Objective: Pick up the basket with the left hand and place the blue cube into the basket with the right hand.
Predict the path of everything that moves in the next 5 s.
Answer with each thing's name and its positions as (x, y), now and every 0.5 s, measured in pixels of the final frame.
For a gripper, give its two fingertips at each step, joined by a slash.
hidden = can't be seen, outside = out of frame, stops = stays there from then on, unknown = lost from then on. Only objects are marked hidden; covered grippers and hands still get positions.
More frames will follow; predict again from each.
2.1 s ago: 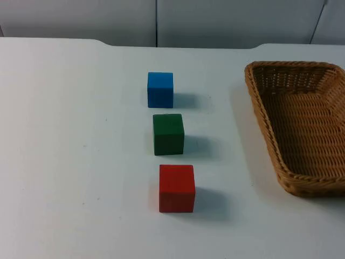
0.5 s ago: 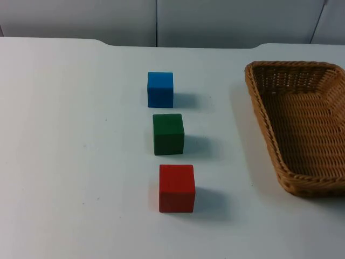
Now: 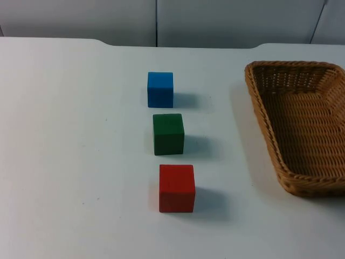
wicker basket: (317, 127) (317, 127) (317, 127) (317, 127) (319, 130) (323, 135) (311, 130) (232, 85) (154, 40) (63, 70) (17, 98)
left gripper: outside (225, 28)/(294, 19) (233, 90)/(297, 87) (236, 122)/(297, 121) (250, 131)/(302, 130) (261, 132)/(291, 132) (252, 123)/(266, 125) (169, 78)/(187, 79) (86, 32)/(107, 34) (15, 44)/(37, 46) outside

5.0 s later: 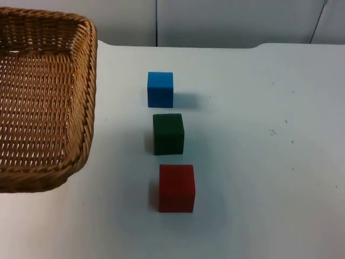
wicker basket: (17, 98) (24, 116) (15, 109) (9, 106) (14, 107) (18, 107) (18, 105) (18, 105) (18, 104) (18, 102) (18, 101)
blue cube: (160, 90) (160, 90) (160, 90) (160, 90) (160, 90) (160, 90) (161, 89) (163, 78) (163, 52) hidden (25, 23)
right gripper: outside outside outside (140, 45)/(196, 48) (142, 65)/(196, 69) (144, 86)/(192, 92) (146, 87)/(183, 93) (147, 74)/(177, 79) (147, 47)/(178, 51) outside (0, 19)/(47, 9)

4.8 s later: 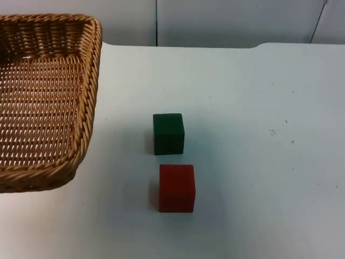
wicker basket: (18, 101) (18, 101) (17, 100) (17, 100) (17, 96) (16, 92) (16, 99) (16, 101) (21, 106) (40, 118) (38, 128)
blue cube: hidden (28, 36) (35, 69) (37, 81) (36, 76) (35, 73) (36, 81) (36, 83) (37, 90) (58, 105) (56, 115)
right gripper: outside (3, 34)/(50, 22) (11, 72)/(58, 55) (7, 53)/(57, 38) (0, 19)/(54, 8) outside outside outside outside outside outside

